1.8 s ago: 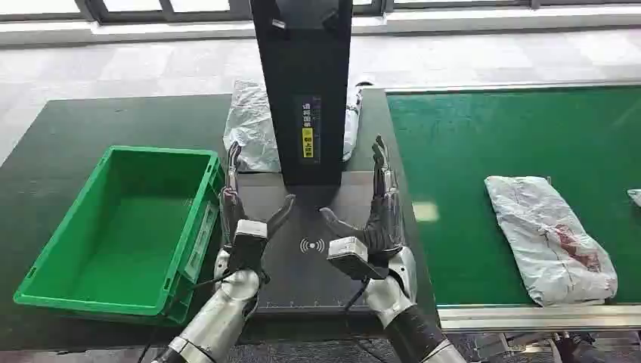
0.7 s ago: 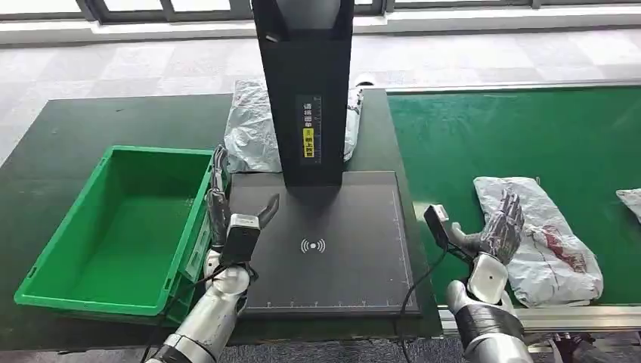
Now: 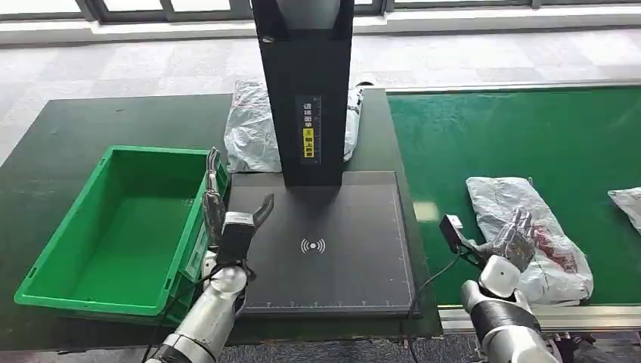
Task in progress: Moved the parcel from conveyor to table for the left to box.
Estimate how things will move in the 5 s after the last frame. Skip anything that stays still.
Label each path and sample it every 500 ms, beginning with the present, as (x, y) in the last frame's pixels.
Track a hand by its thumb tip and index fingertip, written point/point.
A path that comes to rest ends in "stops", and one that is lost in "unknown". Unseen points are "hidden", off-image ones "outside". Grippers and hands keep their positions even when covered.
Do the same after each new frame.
long white parcel with red print: (529, 242) (523, 242) (515, 241) (446, 203) (374, 176) (305, 193) (305, 206) (304, 218) (299, 222) (276, 186) (252, 150)
white parcel with red and black print: (639, 239) (639, 239) (639, 239) (639, 239) (639, 239) (639, 239) (639, 239) (639, 239) (637, 239) (632, 239) (627, 239)
left robot hand: (271, 195)/(215, 148) (269, 195)/(212, 149) (269, 194)/(213, 149) (258, 191)/(198, 146) (251, 186)/(189, 140) (263, 177)/(207, 129) (278, 193)/(245, 155) (293, 210)/(282, 180) (301, 215)/(306, 193) (280, 178)/(276, 158) (258, 140)/(246, 122)
right robot hand: (468, 242)/(518, 211) (487, 261)/(525, 231) (495, 257)/(512, 241) (440, 221)/(456, 204) (379, 199)/(393, 183) (313, 222)/(327, 207) (335, 206)/(362, 180) (357, 191)/(397, 154) (377, 181)/(426, 136) (387, 194)/(433, 151) (398, 208)/(440, 167)

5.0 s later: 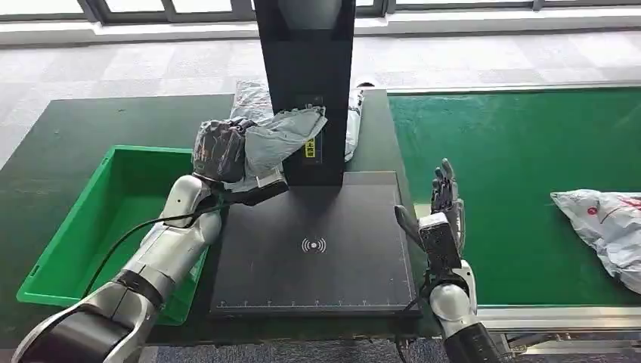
long white parcel with red print: (252, 150) (197, 169) (142, 188) (101, 207) (114, 227) (122, 239) stops
white parcel with red and black print: (627, 239) (620, 239) (613, 239) (607, 240) (603, 240) (597, 241) (592, 241) (586, 241) (580, 242) (575, 242) (570, 242)
left robot hand: (258, 140)/(246, 122) (216, 155)/(201, 139) (174, 169)/(156, 155) (140, 181)/(117, 163) (142, 184)/(102, 137) (143, 158)/(69, 114) (197, 166)/(146, 123) (279, 210)/(247, 155) (295, 219)/(263, 168) (297, 221)/(263, 172) (297, 222)/(263, 174)
right robot hand: (398, 208)/(440, 167) (391, 213)/(433, 172) (385, 218)/(426, 176) (380, 225)/(421, 182) (380, 238)/(421, 194) (383, 244)/(424, 201) (393, 238)/(442, 193) (388, 228)/(435, 183) (383, 226)/(429, 185) (417, 217)/(478, 183) (465, 240)/(523, 205)

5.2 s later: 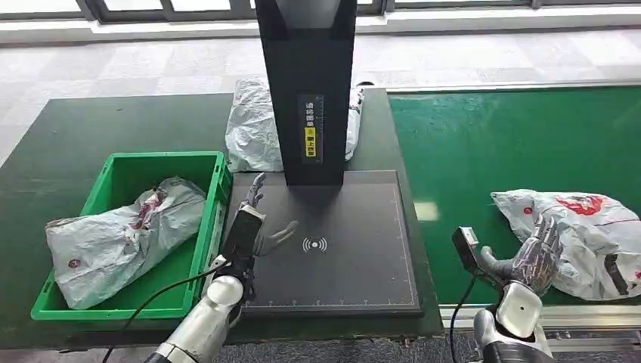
white parcel with red and black print: (568, 243) (564, 243) (560, 243) (555, 243) (553, 243) (457, 213) (398, 206) (353, 231) (343, 247) (340, 249) (340, 252)
left robot hand: (296, 223)/(263, 174) (298, 218)/(266, 170) (296, 215)/(264, 166) (293, 214)/(262, 166) (288, 209)/(253, 163) (273, 207)/(232, 162) (268, 203)/(226, 156) (272, 195)/(230, 147) (281, 188)/(241, 140) (281, 194)/(242, 146) (300, 214)/(280, 167)
right robot hand: (485, 249)/(541, 215) (503, 266)/(558, 235) (517, 271)/(562, 242) (517, 269)/(555, 241) (519, 258)/(540, 242) (435, 188)/(451, 171) (367, 189)/(380, 167) (307, 213)/(314, 189) (295, 253)/(286, 220) (306, 242)/(311, 171) (358, 193)/(395, 131)

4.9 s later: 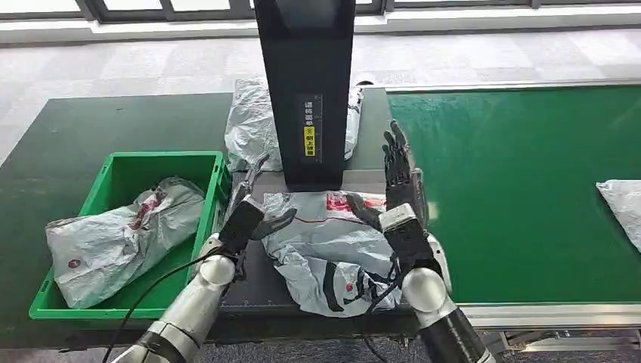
white parcel with red and black print: (340, 250) (340, 261) (346, 254) (283, 184) (184, 155) (133, 186) (130, 208) (126, 211) stops
wrinkled grey-white parcel: (639, 242) (639, 242) (639, 242) (639, 242) (639, 242) (633, 242) (626, 242) (621, 242) (615, 243) (608, 243) (604, 243)
left robot hand: (295, 211)/(267, 155) (319, 229)/(330, 214) (312, 219)/(311, 202) (251, 147)/(234, 123) (158, 124)/(132, 98) (147, 160)/(124, 141) (169, 173)/(152, 150) (167, 162)/(155, 120) (170, 152)/(162, 95) (197, 154)/(186, 94) (236, 169)/(211, 119)
right robot hand: (350, 197)/(388, 132) (391, 178)/(425, 127) (401, 191)/(437, 144) (409, 192)/(444, 148) (413, 192)/(447, 151) (409, 195)/(444, 154) (406, 203)/(442, 161) (406, 211)/(441, 171) (408, 218)/(442, 181) (415, 221)/(455, 184) (431, 219)/(484, 183)

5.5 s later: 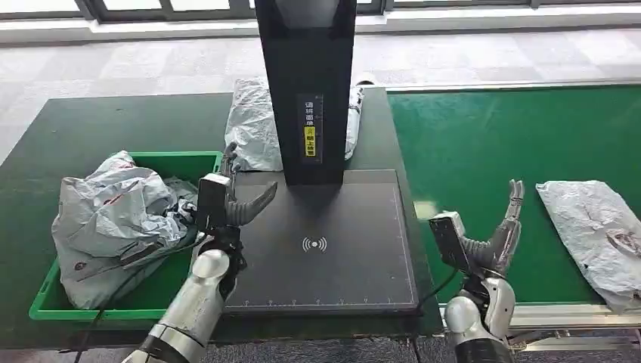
wrinkled grey-white parcel: (600, 244) (594, 244) (589, 245) (584, 245) (578, 245) (572, 246) (567, 246) (561, 246) (555, 246) (548, 246) (540, 246)
left robot hand: (275, 183)/(235, 144) (279, 199)/(240, 159) (283, 214)/(244, 174) (287, 217)/(249, 175) (291, 216)/(254, 172) (294, 216)/(259, 171) (297, 217)/(262, 171) (298, 218)/(264, 172) (301, 218)/(267, 172) (302, 216)/(270, 171) (304, 215)/(272, 170)
right robot hand: (448, 218)/(513, 181) (470, 238)/(531, 204) (492, 258)/(548, 227) (498, 263)/(552, 234) (499, 262)/(553, 233) (500, 260)/(555, 231) (502, 259)/(556, 230) (504, 259)/(556, 230) (508, 259)/(554, 232) (511, 262)/(549, 241) (514, 265)/(544, 250)

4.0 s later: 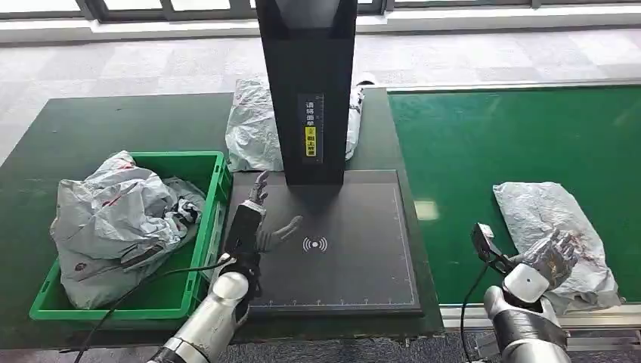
wrinkled grey-white parcel: (555, 246) (548, 246) (540, 246) (509, 218) (440, 149) (330, 200) (306, 218) (306, 220) (316, 242) (324, 257) (314, 231)
left robot hand: (301, 218)/(267, 172) (302, 216)/(270, 171) (304, 215)/(272, 170) (301, 215)/(268, 170) (290, 215)/(253, 171) (291, 210)/(254, 161) (290, 208)/(254, 158) (282, 206)/(239, 158) (283, 220)/(263, 167) (313, 240)/(311, 212) (319, 223)/(314, 200)
right robot hand: (508, 259)/(554, 232) (511, 262)/(549, 241) (514, 265)/(544, 250) (494, 245)/(518, 232) (440, 191)/(460, 174) (337, 247)/(350, 223) (313, 261)/(326, 230) (318, 239)/(342, 183) (363, 193)/(420, 136) (383, 184)/(440, 138) (400, 185)/(459, 145)

